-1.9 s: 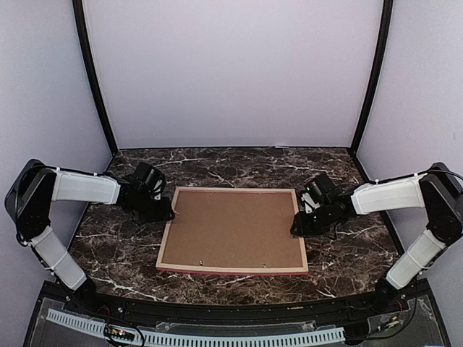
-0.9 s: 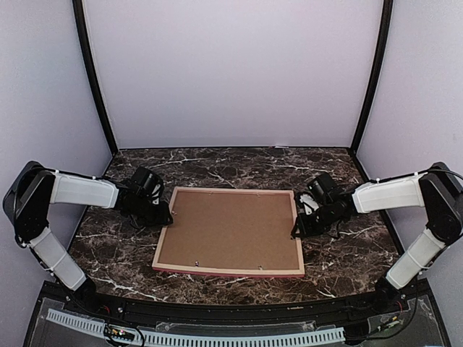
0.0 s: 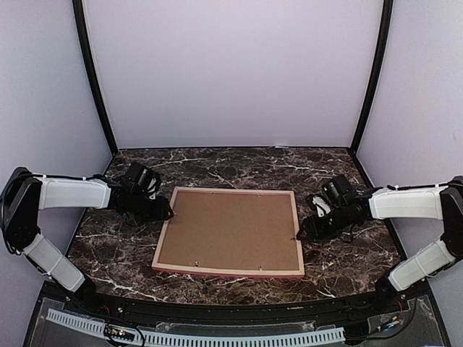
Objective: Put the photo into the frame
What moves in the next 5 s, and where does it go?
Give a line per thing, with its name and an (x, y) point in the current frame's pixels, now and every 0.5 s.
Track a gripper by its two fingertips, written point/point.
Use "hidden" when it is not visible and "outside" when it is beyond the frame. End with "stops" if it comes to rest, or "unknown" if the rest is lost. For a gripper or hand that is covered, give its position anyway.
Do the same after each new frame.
pink picture frame with photo: (231, 228) (231, 228) (230, 227) (227, 222) (228, 217) (229, 215) (230, 214) (231, 214) (231, 219) (230, 217) (230, 208)
robot's left gripper: (159, 216)/(173, 214) (154, 213)/(173, 211) (160, 212)/(180, 210) (173, 211)/(193, 215) (178, 212)/(198, 219) (177, 215)/(198, 222) (198, 225)/(216, 240) (229, 242)/(242, 268) (223, 240)/(232, 260) (222, 239)/(226, 250) (224, 216)/(227, 224)
robot's right gripper: (297, 237)/(311, 237) (296, 251)/(309, 250) (296, 251)/(305, 251) (292, 241)/(297, 240) (292, 226)/(300, 226) (292, 228)/(301, 228) (296, 225)/(300, 225) (299, 213)/(303, 213) (300, 217)/(304, 217) (297, 212)/(305, 212) (307, 147)/(319, 148)

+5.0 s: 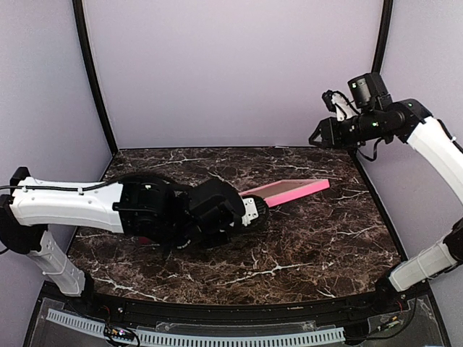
pink picture frame with photo: (230, 206) (226, 172) (225, 174) (228, 188) (229, 195) (230, 200) (231, 206) (236, 211) (251, 201) (250, 209) (248, 221)
robot's left gripper: (224, 209)/(227, 218) (213, 168)/(217, 174) (208, 148)/(211, 151) (211, 161)/(214, 163) (214, 164)/(215, 166) (213, 169)/(214, 171) (211, 167)/(214, 171) (182, 129)/(196, 141) (146, 117)/(172, 126) (154, 167)/(179, 173) (159, 199)/(183, 199)
robot's right gripper: (310, 141)/(323, 142) (323, 128)/(337, 129) (311, 139)/(328, 138) (303, 132)/(319, 126) (292, 128)/(301, 113) (294, 132)/(296, 123) (296, 137)/(297, 131) (300, 144)/(301, 140) (310, 148)/(313, 150) (315, 176)/(318, 181) (315, 200)/(318, 207)

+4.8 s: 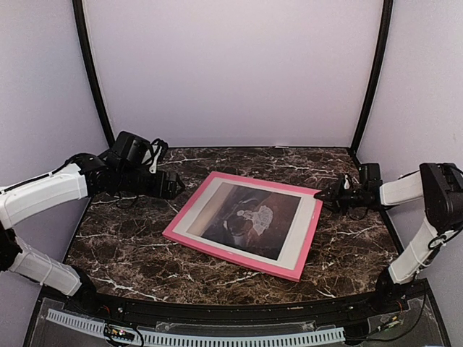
pink picture frame with photo: (248, 218) (247, 227) (248, 229) (248, 229) (248, 229) (246, 230) (242, 228) (240, 224) stops
robot's left gripper: (159, 185)/(184, 187) (154, 223)/(177, 219) (157, 241)/(179, 236) (168, 248)/(190, 239) (177, 248)/(196, 237) (175, 240)/(193, 229) (183, 211)/(202, 201) (177, 196)/(199, 191) (133, 170)/(159, 166) (111, 170)/(138, 165) (104, 172)/(129, 168)
robot's right gripper: (315, 195)/(318, 201) (315, 208)/(321, 218) (324, 206)/(337, 215) (314, 191)/(329, 197) (302, 200)/(317, 205) (303, 216)/(318, 221) (295, 242)/(310, 246) (287, 237)/(306, 239) (308, 191)/(335, 193) (319, 173)/(348, 172) (324, 171)/(353, 169)

